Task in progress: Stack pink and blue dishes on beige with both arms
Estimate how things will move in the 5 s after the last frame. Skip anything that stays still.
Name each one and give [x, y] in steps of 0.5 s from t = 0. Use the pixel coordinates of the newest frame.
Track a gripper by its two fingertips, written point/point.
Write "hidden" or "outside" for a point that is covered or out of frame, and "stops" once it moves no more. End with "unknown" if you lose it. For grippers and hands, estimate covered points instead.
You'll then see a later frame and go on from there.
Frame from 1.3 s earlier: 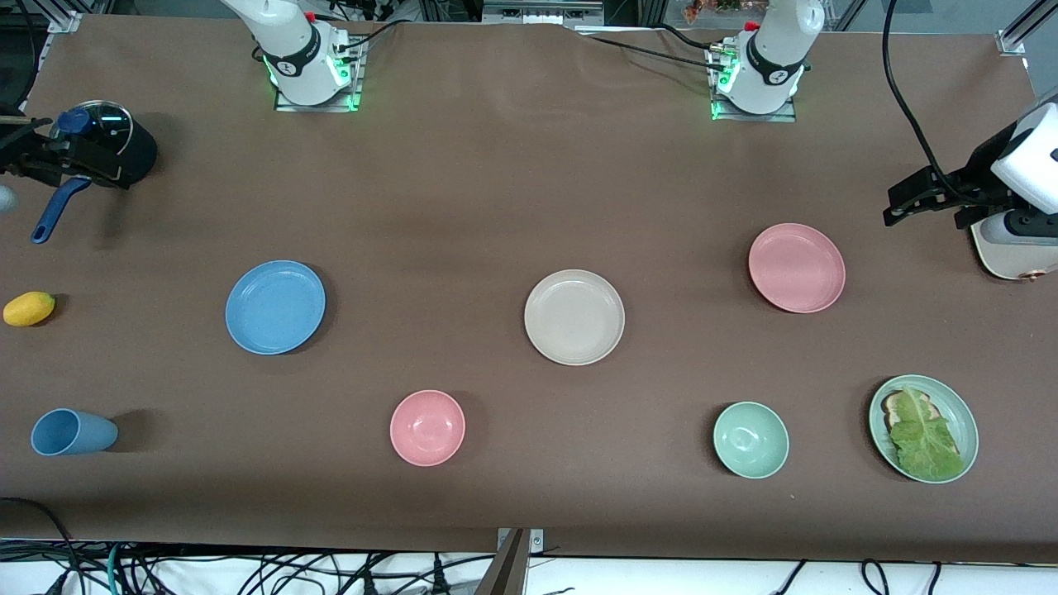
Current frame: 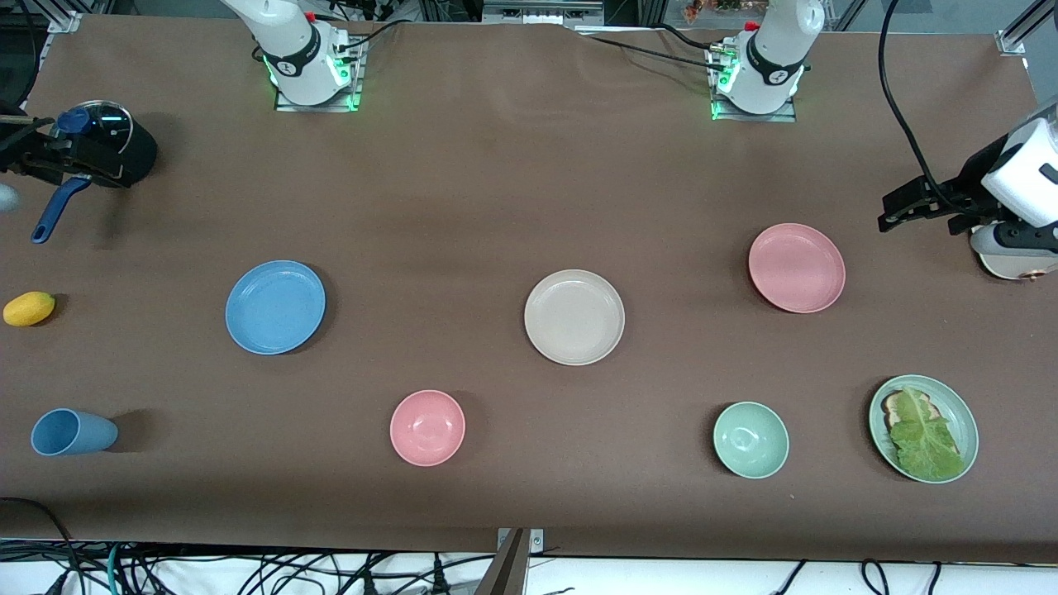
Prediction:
robot's left gripper: [882, 224]/[947, 227] [871, 240]/[932, 242] [829, 290]/[882, 291] [809, 295]/[858, 296] [822, 280]/[866, 287] [830, 261]/[871, 275] [844, 258]/[881, 274] [833, 263]/[864, 276] [829, 265]/[858, 275] [823, 269]/[851, 277] [828, 274]/[839, 277]

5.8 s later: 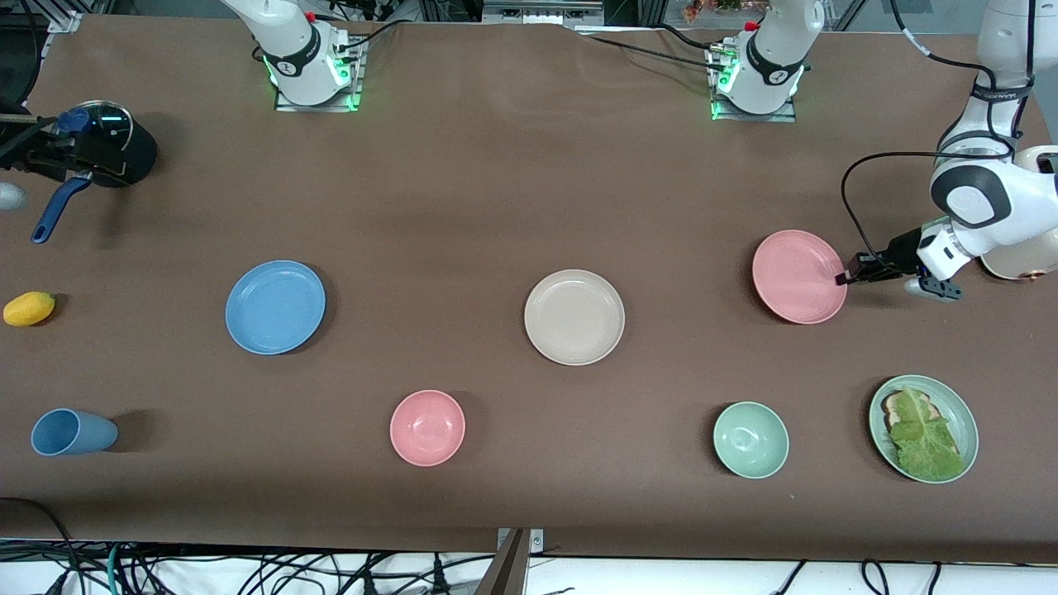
pink plate: [800, 276] [812, 274] [824, 271] [835, 256] [771, 264] [678, 264] [610, 272] [578, 288] [575, 295] [570, 299] [571, 304]
robot's left gripper: [839, 282]/[841, 283] [849, 291]/[850, 292] [871, 280]/[873, 281] [884, 265]/[886, 266] [821, 269]/[824, 270] [725, 264]/[727, 265] [659, 282]/[661, 282] [623, 292]/[626, 292] [622, 301]/[624, 301] [615, 304]/[617, 305] [614, 305]/[619, 306]

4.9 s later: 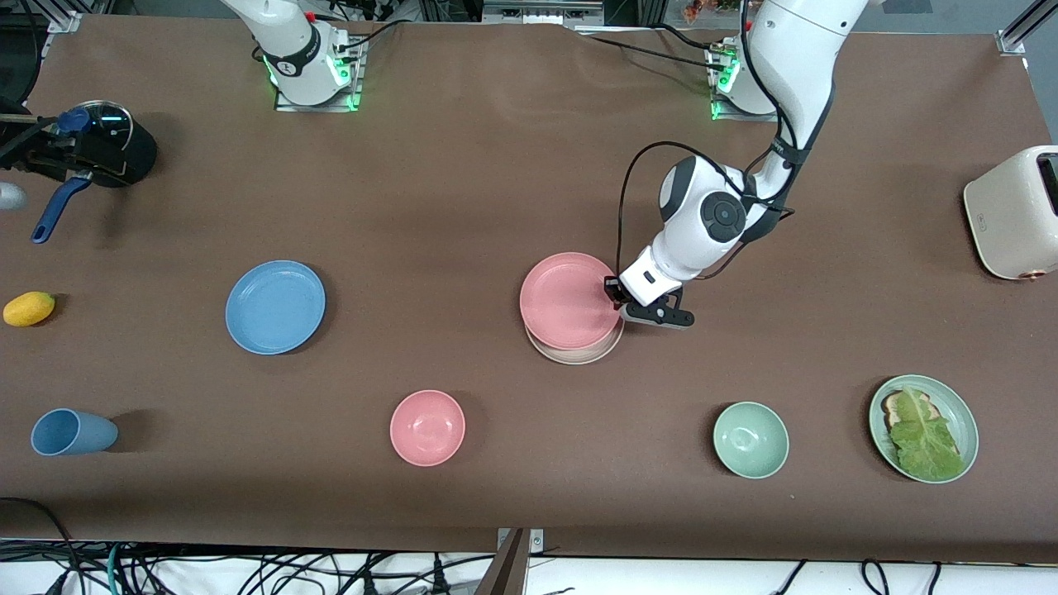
blue plate: [274, 307] [274, 307] [274, 307] [274, 307] [274, 307] [274, 307] [274, 307] [274, 307] [274, 307] [275, 312] [306, 312]
robot's left gripper: [615, 305]/[617, 306] [613, 307]/[627, 310] [620, 310]/[654, 315] [695, 302]/[742, 310] [786, 293]/[840, 303] [866, 279]/[923, 286] [899, 257]/[966, 267] [899, 222]/[964, 233] [901, 224]/[967, 234] [947, 221]/[1018, 229] [954, 213]/[1027, 219]
robot's right gripper: [66, 176]/[130, 178] [66, 175]/[129, 177] [65, 175]/[128, 177] [63, 174]/[126, 177] [63, 174]/[126, 177] [101, 214]/[159, 217] [166, 278]/[210, 284] [203, 300]/[239, 310] [220, 301]/[241, 307] [233, 303]/[236, 303] [231, 298]/[232, 298]

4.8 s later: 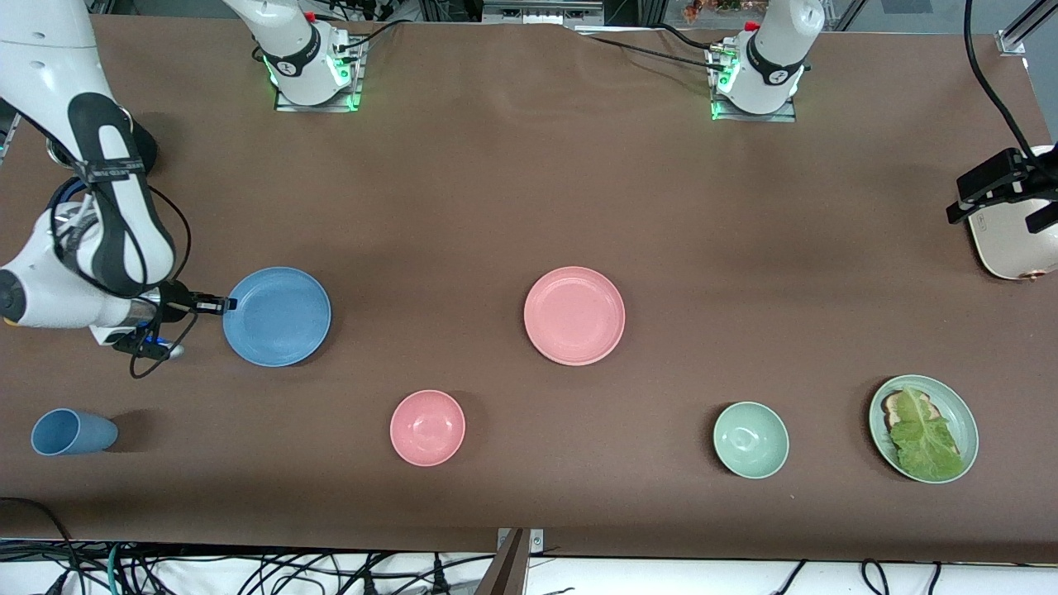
blue plate: [276, 316] [355, 307] [433, 298] [503, 298] [557, 300] [566, 303] [575, 306] stops
robot's left gripper: [951, 216]/[1024, 225] [941, 206]/[1013, 210] [938, 192]/[1012, 199] [927, 193]/[998, 201] [917, 196]/[987, 204] stops
robot's right gripper: [230, 303]/[233, 304] [253, 290]/[255, 290] [369, 282]/[372, 283] [463, 287]/[465, 287] [517, 286]/[519, 286] [521, 293]/[523, 293] [527, 296]/[529, 296] [511, 305]/[535, 305] [428, 302]/[474, 307] [258, 262]/[313, 265] [107, 203]/[170, 214]

